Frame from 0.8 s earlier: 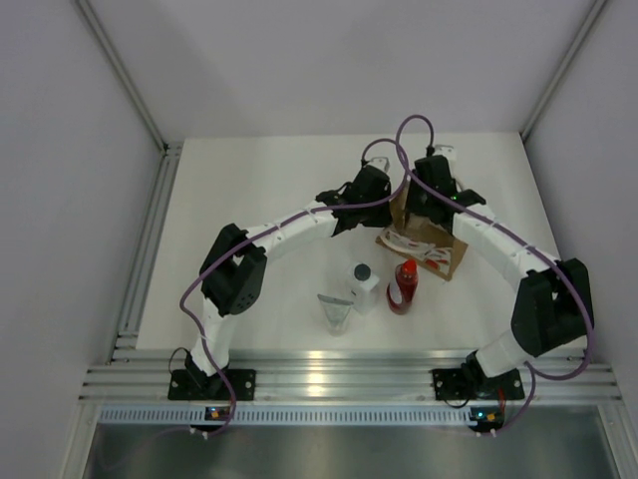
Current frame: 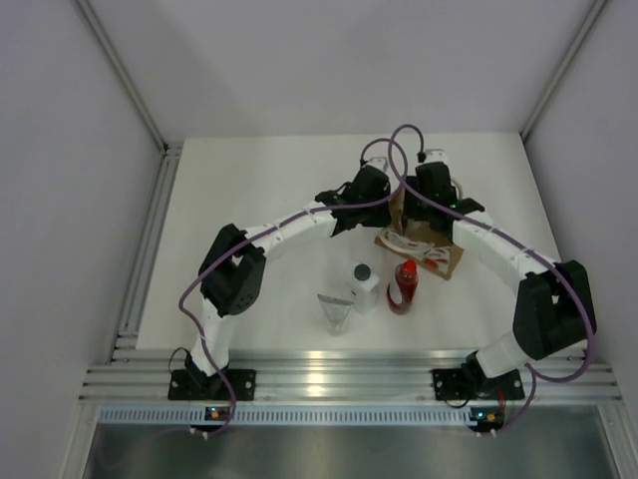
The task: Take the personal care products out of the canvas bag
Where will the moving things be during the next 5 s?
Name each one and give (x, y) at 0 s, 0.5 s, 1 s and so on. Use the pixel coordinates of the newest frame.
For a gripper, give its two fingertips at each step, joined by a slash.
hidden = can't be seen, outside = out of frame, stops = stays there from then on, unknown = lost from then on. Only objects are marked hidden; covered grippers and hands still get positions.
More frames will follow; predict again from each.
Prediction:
clear bottle with dark cap: hidden hidden hidden hidden hidden hidden (441, 197) (458, 218) (458, 257) (445, 292) (432, 295)
left gripper: (393, 210)/(386, 212) (393, 209)/(386, 211) (392, 209)/(385, 211) (392, 209)/(385, 211) (392, 210)/(385, 212) (393, 196)/(377, 199) (396, 177)/(367, 183) (394, 157)/(352, 162) (356, 139)/(310, 147) (320, 165)/(268, 172) (273, 179)/(207, 191)
right gripper: (405, 215)/(439, 218) (404, 213)/(438, 216) (403, 213)/(437, 218) (408, 211)/(438, 216) (413, 208)/(440, 211) (423, 202)/(450, 202) (436, 196)/(461, 192) (456, 216)/(480, 211) (457, 254)/(481, 250) (441, 283)/(466, 279) (421, 289)/(448, 285)

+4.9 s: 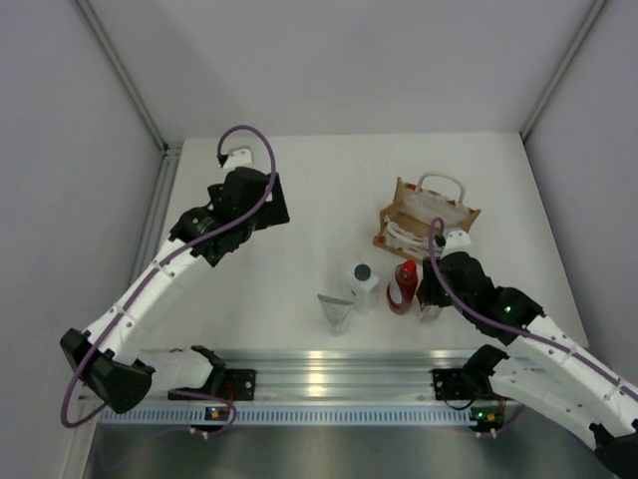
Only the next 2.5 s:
left gripper: (276, 174)/(210, 187) (259, 200)/(194, 210) (255, 201)/(189, 212) (233, 195)/(167, 215) (205, 203)/(138, 234) (206, 215)/(140, 243)
right gripper: (422, 289)/(449, 285) (420, 286)/(447, 282) (415, 285)/(476, 254) (431, 261)/(510, 227) (466, 260)/(564, 235) (481, 275)/(584, 250)

